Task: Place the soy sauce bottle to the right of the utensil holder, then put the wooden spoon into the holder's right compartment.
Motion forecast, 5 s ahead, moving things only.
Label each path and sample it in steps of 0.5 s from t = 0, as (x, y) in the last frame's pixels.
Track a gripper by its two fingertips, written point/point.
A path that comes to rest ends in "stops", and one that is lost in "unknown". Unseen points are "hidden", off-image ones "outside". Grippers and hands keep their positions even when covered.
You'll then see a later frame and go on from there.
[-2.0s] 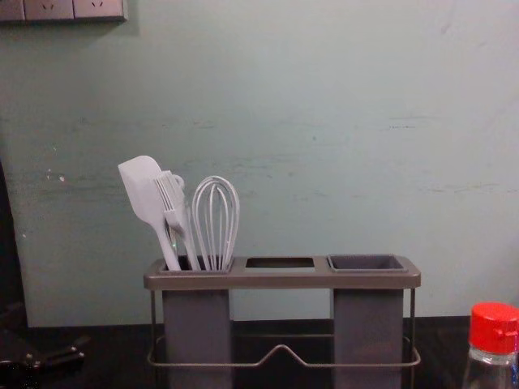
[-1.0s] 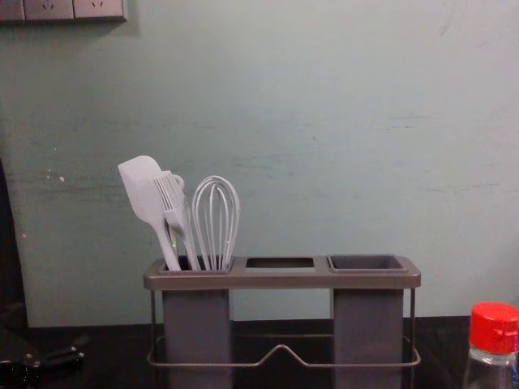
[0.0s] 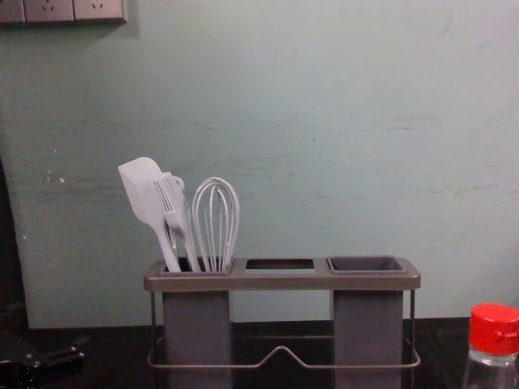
soy sauce bottle with red cap: (492, 347) (492, 347) (492, 347) (492, 347) (492, 347) (493, 347) (494, 341) (493, 330) (492, 318) (477, 317) (459, 318)
robot's right gripper: outside outside outside (468, 363)/(510, 313) (449, 358)/(495, 313) (452, 345)/(484, 316) (463, 328)/(481, 312) (489, 274)/(507, 260) (472, 252)/(492, 241) (458, 249)/(480, 243) (441, 248)/(462, 244)

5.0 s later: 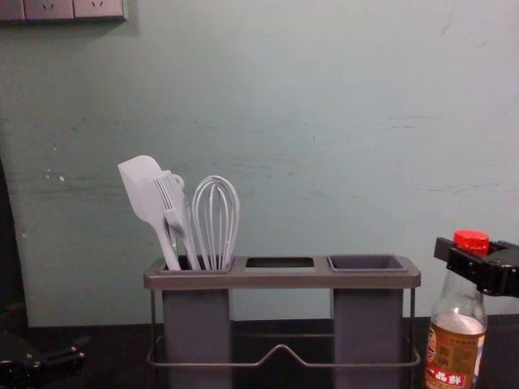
soy sauce bottle with red cap: (459, 318) (451, 323) (444, 326) stops
robot's right gripper: (441, 248)/(462, 244) (431, 256)/(455, 252) (433, 212)/(482, 205) (425, 181)/(483, 169) (371, 266)/(424, 240) outside/(387, 345) outside/(387, 346) outside/(381, 361) outside outside outside

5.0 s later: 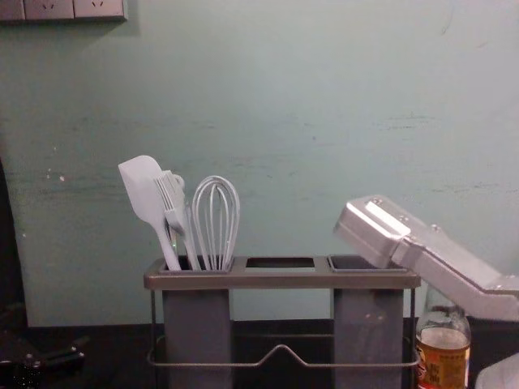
wooden spoon: hidden hidden hidden hidden hidden hidden hidden (426, 232) (443, 172) (416, 156) (388, 139)
robot's right gripper: outside outside outside outside outside outside (311, 317)/(359, 287) (354, 138)/(406, 121) (411, 59)/(462, 53) (370, 80)/(417, 76) (339, 58)/(396, 53)

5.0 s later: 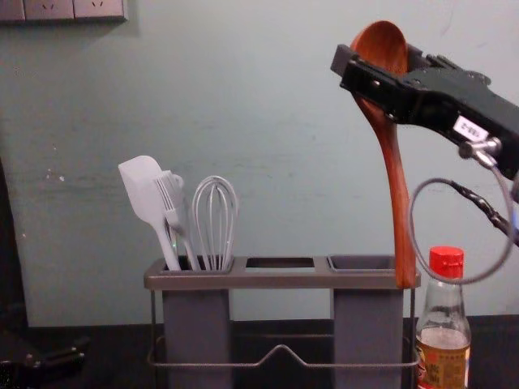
wooden spoon: (388, 139) (371, 133) (358, 138) (347, 160) (355, 213) (358, 237) (359, 245) (343, 254) stops
robot's right gripper: (339, 58)/(396, 53) (323, 58)/(381, 52) (311, 67)/(367, 61) (303, 93)/(356, 85) (312, 147)/(364, 139) (317, 176)/(368, 167) (318, 183)/(370, 174) (316, 185)/(376, 176) (316, 180)/(378, 171) (320, 212)/(388, 191) (363, 251)/(433, 223)

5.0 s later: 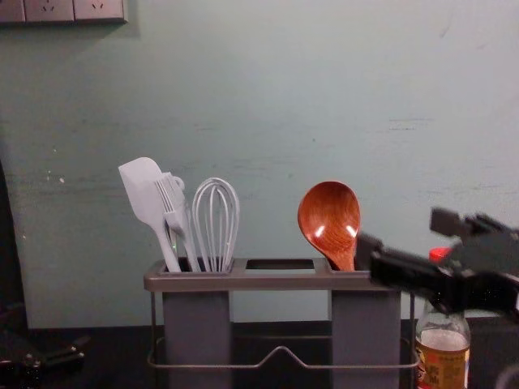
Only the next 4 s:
robot's right gripper: (363, 251)/(433, 223) (433, 366)/(499, 329) (515, 374)/outside (491, 317)/outside (486, 315)/outside stops

